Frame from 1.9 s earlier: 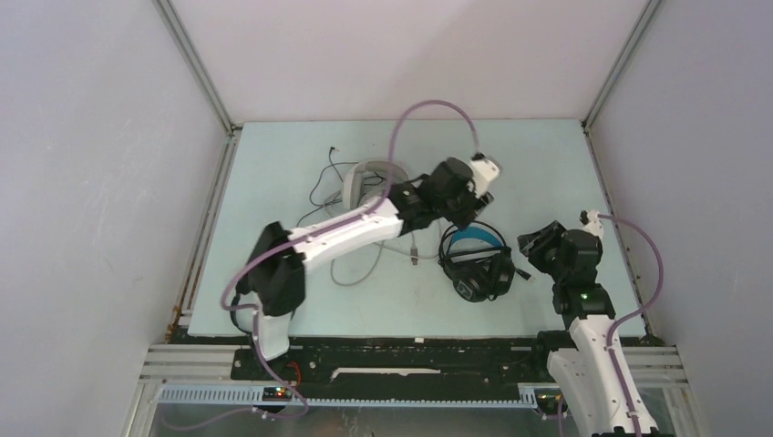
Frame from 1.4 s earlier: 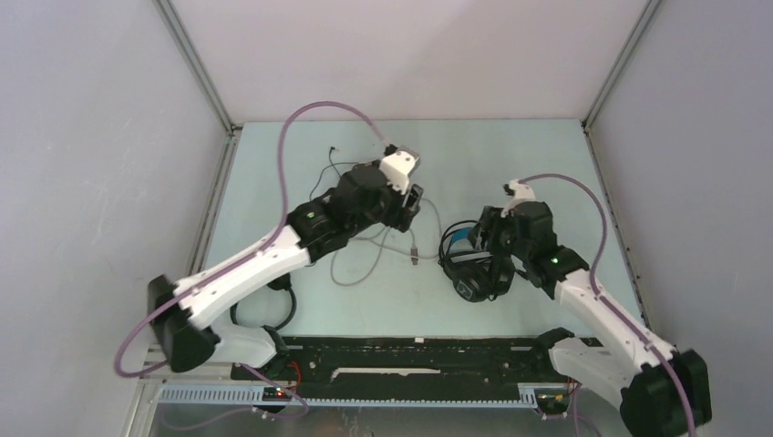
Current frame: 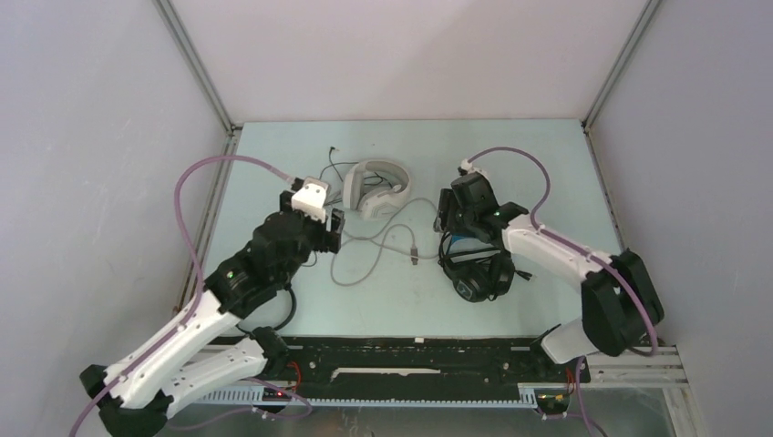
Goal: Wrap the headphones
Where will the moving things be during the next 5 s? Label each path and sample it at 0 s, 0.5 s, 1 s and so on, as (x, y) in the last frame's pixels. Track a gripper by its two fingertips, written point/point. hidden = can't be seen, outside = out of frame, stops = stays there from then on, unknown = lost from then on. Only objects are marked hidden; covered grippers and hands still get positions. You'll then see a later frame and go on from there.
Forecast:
white headphones with grey cable: (377, 188) (377, 188) (377, 188) (375, 189) (371, 192) (359, 167) (360, 172) (354, 178) (350, 186) (359, 212) (366, 238)
robot's left gripper: (313, 209)/(343, 219) (321, 159)/(353, 164) (341, 155)/(367, 165) (343, 176)/(363, 184) (343, 175)/(350, 177) (317, 159)/(326, 159) (315, 167)/(325, 168) (308, 180)/(318, 181) (304, 183)/(319, 183) (310, 181)/(341, 191) (326, 188)/(350, 216)
robot's right gripper: (436, 225)/(456, 227) (427, 216)/(454, 216) (428, 225)/(454, 222) (430, 224)/(456, 220) (428, 226)/(453, 222) (417, 191)/(441, 194) (381, 177)/(409, 177) (366, 176)/(392, 175) (372, 177)/(387, 176) (380, 197)/(393, 192) (377, 218)/(387, 213)

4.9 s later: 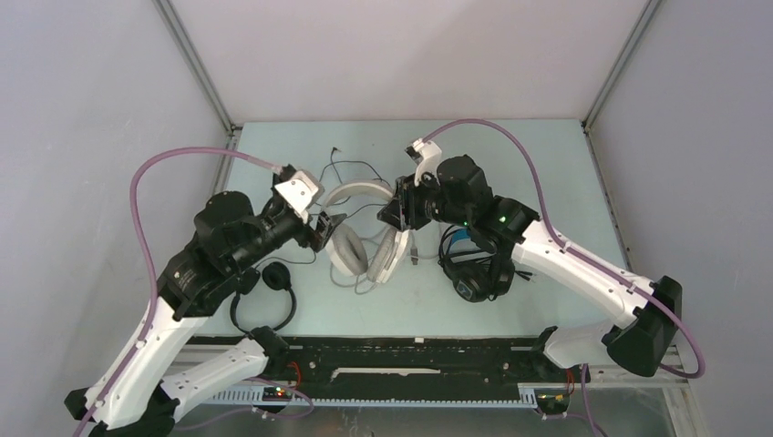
white headphones with grey cable: (366, 235) (363, 255) (361, 264) (359, 265) (360, 264) (352, 240) (336, 198) (334, 187) (340, 187) (343, 198) (362, 236)
robot's left gripper: (323, 187)/(348, 214) (343, 200)/(358, 227) (347, 202)/(359, 227) (348, 201)/(359, 226) (356, 213)/(356, 213) (330, 203)/(330, 203) (280, 165)/(280, 165) (277, 158)/(277, 158) (285, 158)/(285, 158) (295, 158)/(295, 158) (310, 170)/(310, 170)
robot's right gripper: (379, 215)/(389, 209) (373, 236)/(381, 231) (372, 240)/(380, 234) (371, 241)/(379, 235) (373, 242)/(381, 237) (411, 216)/(430, 198) (404, 249)/(418, 217) (378, 263)/(389, 229) (369, 262)/(375, 245) (367, 255)/(374, 235) (366, 247)/(366, 247)

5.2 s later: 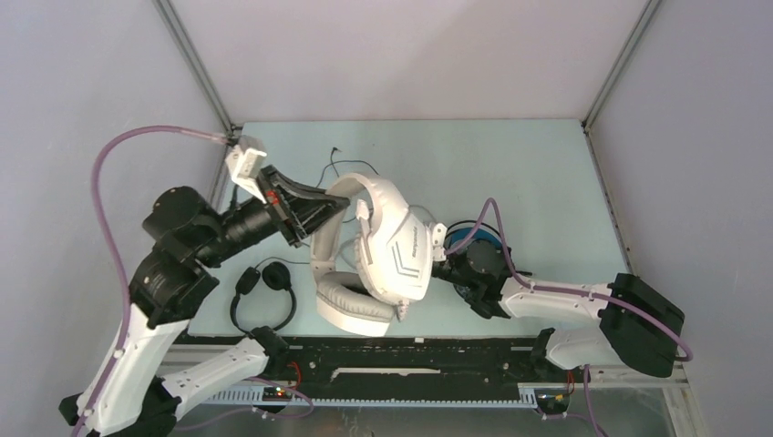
white headphones with grey cable: (372, 255) (379, 283) (373, 294) (363, 285) (357, 270) (353, 254) (350, 232) (348, 212) (351, 201) (353, 190) (353, 185)
robot's left gripper: (350, 197)/(350, 197) (377, 239)/(377, 239) (360, 239)/(360, 239) (346, 231)/(346, 231) (335, 219)/(335, 219) (327, 210)/(327, 210) (311, 198)/(311, 198) (295, 190)/(295, 190) (293, 187)/(293, 187) (297, 179)/(297, 179) (295, 174)/(295, 174)
robot's right gripper: (365, 240)/(365, 240) (384, 225)/(384, 225) (407, 225)/(407, 225) (410, 237)/(410, 237) (404, 256)/(404, 256) (379, 252)/(379, 251) (359, 249)/(360, 247) (341, 257)/(342, 254) (335, 260)/(338, 255) (344, 274)/(348, 264) (333, 274)/(341, 258)

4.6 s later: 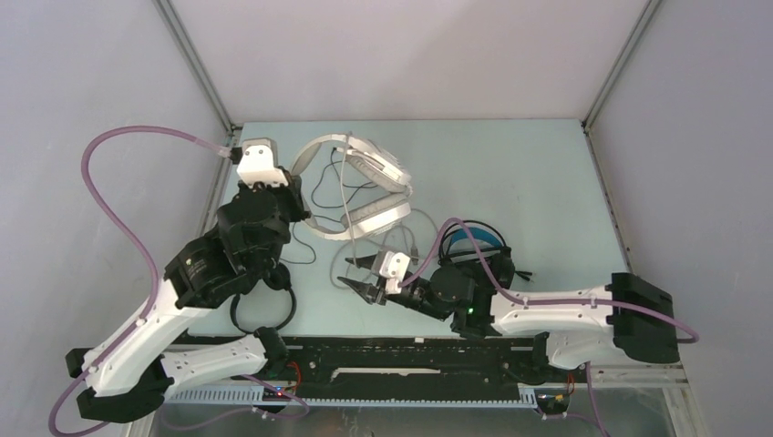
white headphones with grey cable: (354, 187) (352, 184) (348, 185) (342, 196) (344, 233) (347, 270) (350, 266) (354, 261) (355, 255) (353, 251) (350, 243)
robot's left gripper: (296, 177)/(296, 177) (295, 173)/(295, 173) (293, 171)/(293, 171) (283, 179)/(283, 179) (292, 209)/(292, 209) (317, 222)/(317, 222) (334, 219)/(334, 219) (340, 209)/(340, 209) (336, 204)/(336, 204) (333, 202)/(333, 202) (317, 196)/(317, 196)
robot's right gripper: (338, 274)/(345, 259) (330, 276)/(339, 260) (328, 282)/(335, 271) (341, 267)/(341, 267) (361, 231)/(361, 231) (389, 232)/(389, 232) (399, 248)/(399, 248) (405, 255)/(405, 255) (396, 261)/(396, 261) (384, 250)/(384, 250) (370, 237)/(370, 237)

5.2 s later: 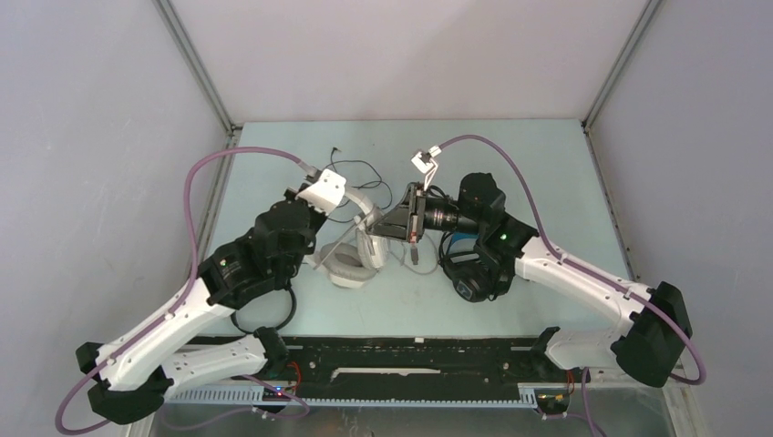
white headphones with grey cable: (348, 239) (346, 231) (351, 216) (351, 200) (354, 195) (358, 190) (358, 190) (355, 187) (354, 174) (350, 168) (344, 163)
robot's left gripper: (309, 195)/(309, 195) (296, 193)/(296, 193) (304, 191)/(304, 191) (291, 183)/(291, 183) (297, 179)/(297, 179) (306, 180)/(306, 180) (310, 181)/(310, 181) (305, 185)/(305, 185) (303, 176)/(303, 176) (299, 171)/(299, 171) (293, 165)/(293, 165)
robot's right gripper: (366, 230)/(366, 230) (355, 222)/(355, 222) (347, 222)/(347, 221) (340, 240)/(341, 238) (339, 244)/(339, 243) (328, 237)/(328, 237) (314, 238)/(314, 238) (335, 246)/(336, 244) (344, 260)/(346, 256) (344, 272)/(350, 258) (334, 282)/(340, 267)

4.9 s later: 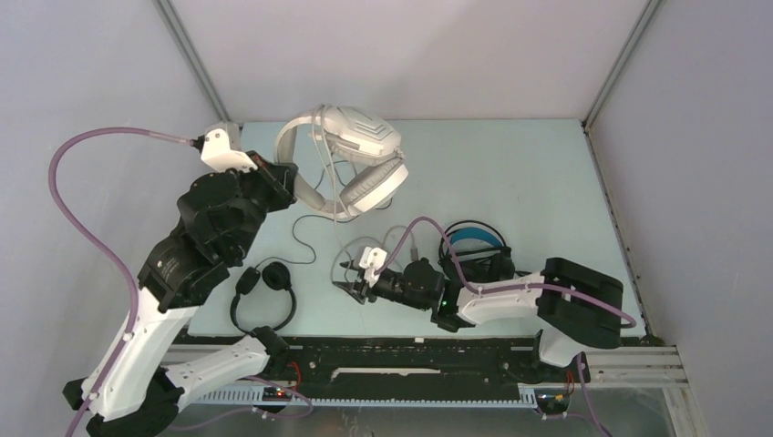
white headphones with grey cable: (344, 163) (343, 163) (337, 176) (310, 177) (303, 169) (317, 188) (337, 245) (335, 262) (342, 257) (348, 252) (350, 246)
robot's left gripper: (293, 165)/(293, 165) (293, 166)/(293, 166) (288, 173)/(288, 173) (258, 176)/(258, 176) (248, 167)/(248, 167) (264, 176)/(264, 176) (294, 214)/(294, 214) (304, 222)/(304, 222) (320, 214)/(320, 214) (318, 209)/(318, 209) (314, 206)/(314, 206)
robot's right gripper: (333, 280)/(339, 265) (339, 291)/(344, 278) (353, 269)/(353, 269) (362, 261)/(362, 261) (361, 262)/(361, 262) (367, 255)/(367, 255) (382, 213)/(382, 213) (387, 227)/(387, 227) (388, 238)/(388, 238) (392, 236)/(392, 236) (367, 244)/(367, 243)

